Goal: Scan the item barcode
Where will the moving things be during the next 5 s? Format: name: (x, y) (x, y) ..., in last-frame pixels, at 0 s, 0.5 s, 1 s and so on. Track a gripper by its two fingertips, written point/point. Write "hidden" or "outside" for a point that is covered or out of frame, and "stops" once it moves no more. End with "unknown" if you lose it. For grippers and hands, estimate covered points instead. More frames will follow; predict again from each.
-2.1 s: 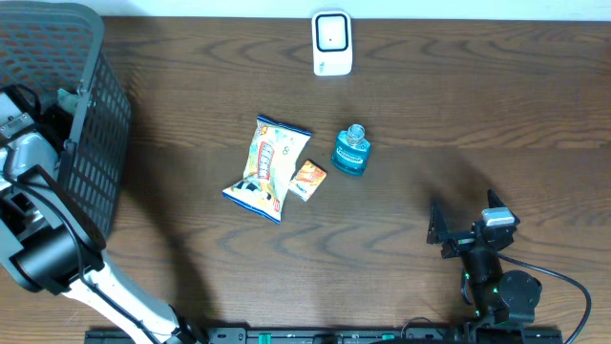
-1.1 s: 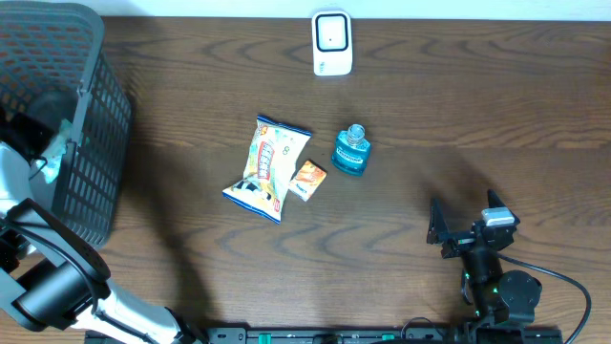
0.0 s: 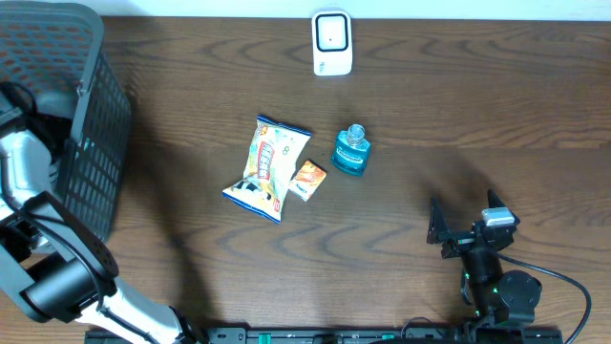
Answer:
light teal wipes packet: (57, 151) hidden (64, 139) (65, 129) (14, 81) (136, 115) (286, 175) (329, 201) (327, 214) stops
robot's left gripper: (44, 177)/(57, 134) (58, 167)/(40, 124) (66, 162)/(54, 141) (58, 145)/(57, 142) outside (128, 96)/(130, 92) (276, 177)/(280, 177) (325, 198)/(329, 198) (308, 197)/(353, 198) (245, 100)/(302, 90) (168, 60)/(250, 62)

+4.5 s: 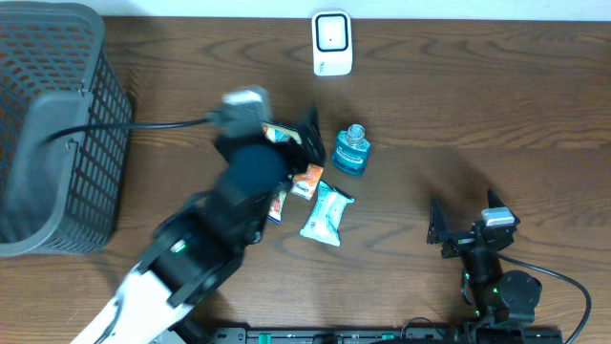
light teal wipes packet: (327, 214) (327, 214) (327, 214) (327, 214) (327, 214) (327, 214) (326, 214) (326, 214) (340, 207) (356, 219) (373, 241)
robot's left gripper: (253, 111)/(309, 102) (166, 58)/(249, 58) (158, 79)/(242, 96) (45, 128)/(150, 133) outside/(89, 163) (6, 212)/(115, 216) (12, 211)/(120, 218) (12, 211)/(119, 215) (12, 211)/(119, 215) (7, 223)/(116, 226) (10, 223)/(117, 226)
robot's right gripper: (434, 197)/(486, 191) (434, 197)/(486, 191) (410, 211)/(444, 198) (385, 248)/(396, 230) (385, 230)/(400, 233) (346, 211)/(372, 215) (326, 191)/(349, 194) (340, 205)/(340, 205) (354, 199)/(354, 199) (385, 228)/(388, 228) (371, 223)/(410, 231)

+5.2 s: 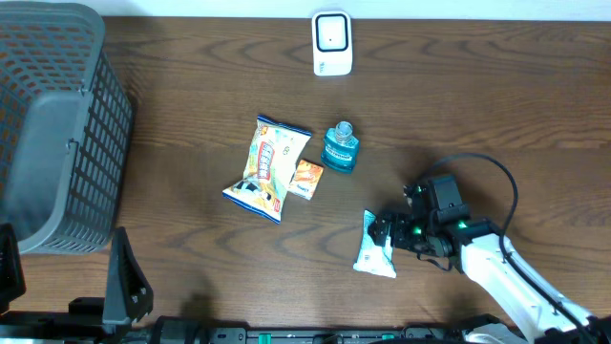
light teal wipes packet: (376, 246) (369, 245) (376, 224) (383, 220) (382, 223) (381, 220) (412, 204) (433, 159) (445, 107) hidden (364, 18)
robot's left gripper: (10, 223)/(117, 226) (10, 222)/(118, 226) outside/(101, 233) outside/(82, 295) outside outside outside/(89, 289) (127, 176)/(195, 184) (174, 191)/(226, 201) (181, 208)/(230, 217) (188, 248)/(233, 256)
robot's right gripper: (370, 230)/(407, 238) (365, 228)/(366, 229) (377, 206)/(377, 207) (390, 198)/(390, 199) (382, 207)/(382, 207) (384, 197)/(385, 197) (414, 181)/(415, 181) (455, 145)/(457, 145) (432, 72)/(434, 72) (401, 10)/(402, 9) outside

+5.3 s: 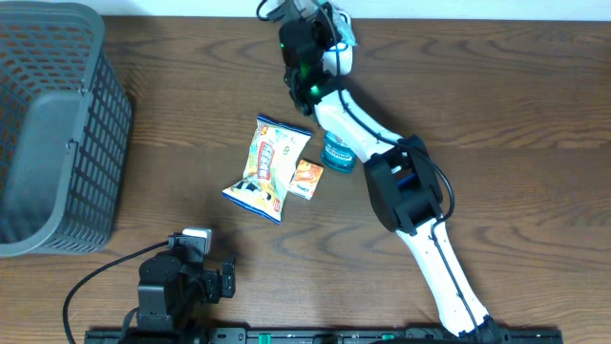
light teal wipes packet: (339, 25) (342, 16) (462, 37) (581, 58) hidden hidden hidden (600, 232) stops
robot's right gripper: (326, 6)/(326, 6) outside outside outside outside outside (485, 58)/(526, 89) (353, 92)/(390, 108) (329, 116)/(362, 129) (334, 126)/(359, 135) (338, 134)/(348, 137)

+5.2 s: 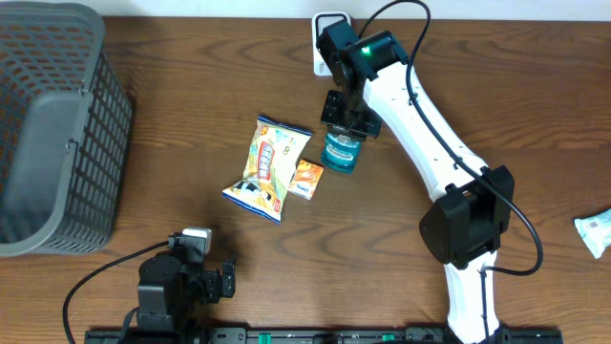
blue mouthwash bottle: (341, 148) (345, 156) (349, 164) (352, 172) (352, 169) (350, 170) (350, 170) (351, 170) (354, 171) (345, 166) (333, 161)
robot's right gripper: (340, 134)/(349, 137) (349, 149)/(359, 146) (346, 149)/(363, 136) (333, 153)/(358, 134) (307, 129)/(361, 118) (319, 143)/(355, 179) (328, 143)/(354, 183) (341, 154)/(355, 181) (345, 162)/(358, 173) (341, 155)/(359, 153) (325, 163)/(344, 151)

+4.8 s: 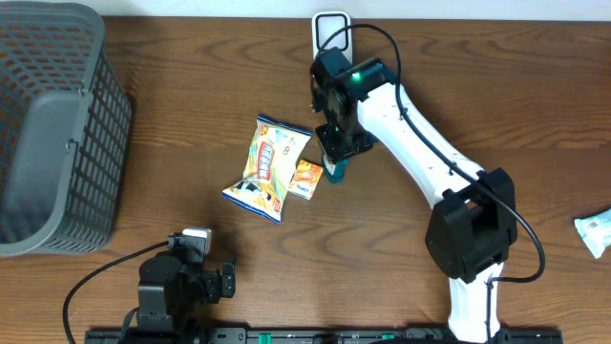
blue mouthwash bottle: (334, 161) (332, 161) (331, 161) (331, 161) (331, 161) (331, 161) (337, 149) (349, 124) (375, 107) (394, 137) (413, 167)
small orange packet: (305, 180) (303, 181) (303, 182) (303, 182) (303, 182) (303, 182) (302, 184) (300, 191) stops
robot's right gripper: (331, 159)/(345, 153) (317, 165)/(349, 145) (317, 139)/(361, 116) (303, 144)/(345, 126) (311, 155)/(338, 143) (315, 158)/(339, 148) (323, 159)/(336, 153) (334, 127)/(346, 124) (396, 74)/(405, 74) (417, 111)/(425, 109) (432, 158)/(442, 150)

